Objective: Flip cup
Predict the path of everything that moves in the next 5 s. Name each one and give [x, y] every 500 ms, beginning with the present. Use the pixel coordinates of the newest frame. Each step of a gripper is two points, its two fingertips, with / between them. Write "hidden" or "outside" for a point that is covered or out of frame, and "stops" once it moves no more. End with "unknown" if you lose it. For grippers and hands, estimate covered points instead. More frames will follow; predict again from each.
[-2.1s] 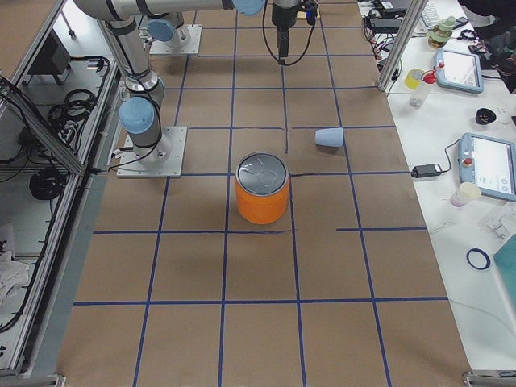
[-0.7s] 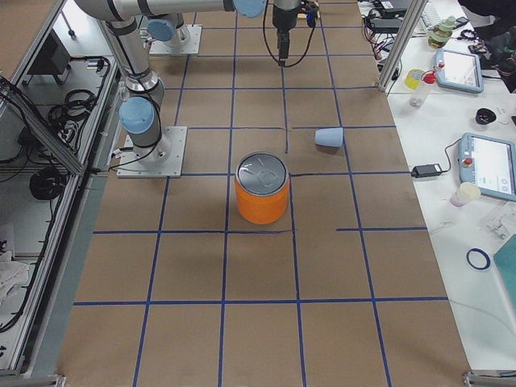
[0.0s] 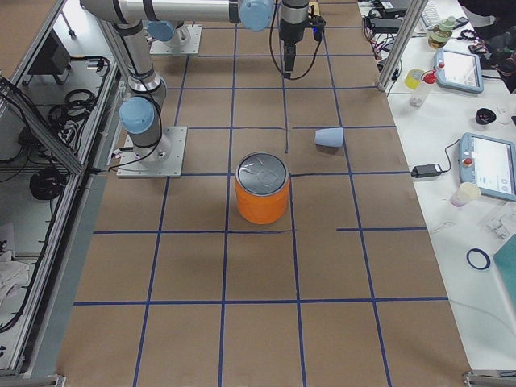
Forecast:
light blue cup: [329, 137] [329, 137] [329, 137] [329, 137] [329, 137] [330, 131] [333, 111] [323, 97] [312, 84] [300, 70] [297, 69]
robot's right gripper: [287, 63]/[287, 78] [308, 91]/[308, 106] [322, 110]/[323, 126] [328, 124]/[328, 139] [328, 132]/[328, 147] [330, 133]/[330, 145] [329, 111]/[334, 123] [315, 85]/[328, 91] [303, 74]/[319, 74] [293, 72]/[308, 70] [289, 71]/[303, 70]

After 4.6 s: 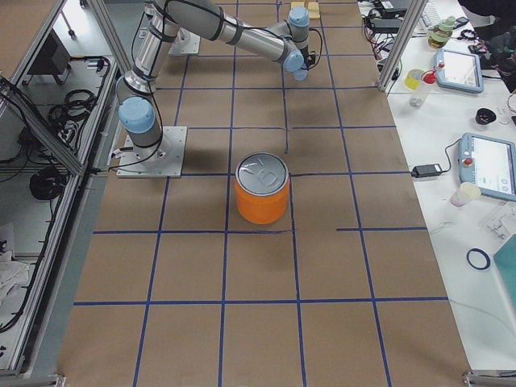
robot's left gripper: outside outside outside outside outside outside [282, 4]/[283, 9] [292, 30]/[294, 32] [298, 46]/[300, 47] [296, 53]/[299, 54] [292, 59]/[297, 58]
robot's right gripper: [293, 72]/[307, 70] [289, 71]/[303, 70] [287, 73]/[301, 72] [286, 70]/[304, 68] [289, 62]/[308, 62] [296, 66]/[312, 72] [300, 78]/[309, 92] [287, 61]/[288, 77] [284, 56]/[282, 71] stops

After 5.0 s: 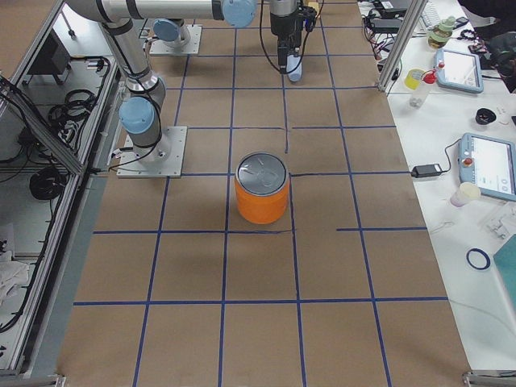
light blue cup: [294, 69] [295, 69] [296, 69] [298, 63] [301, 52] [305, 39] [307, 32] stops
robot's left gripper: [292, 59]/[297, 58] [293, 62]/[297, 60] [297, 61]/[298, 61] [301, 56]/[302, 56] [305, 47]/[305, 47] [304, 32]/[304, 32] [309, 29]/[308, 30] [308, 30]/[308, 31] [308, 30]/[307, 31] [304, 9]/[301, 17] outside

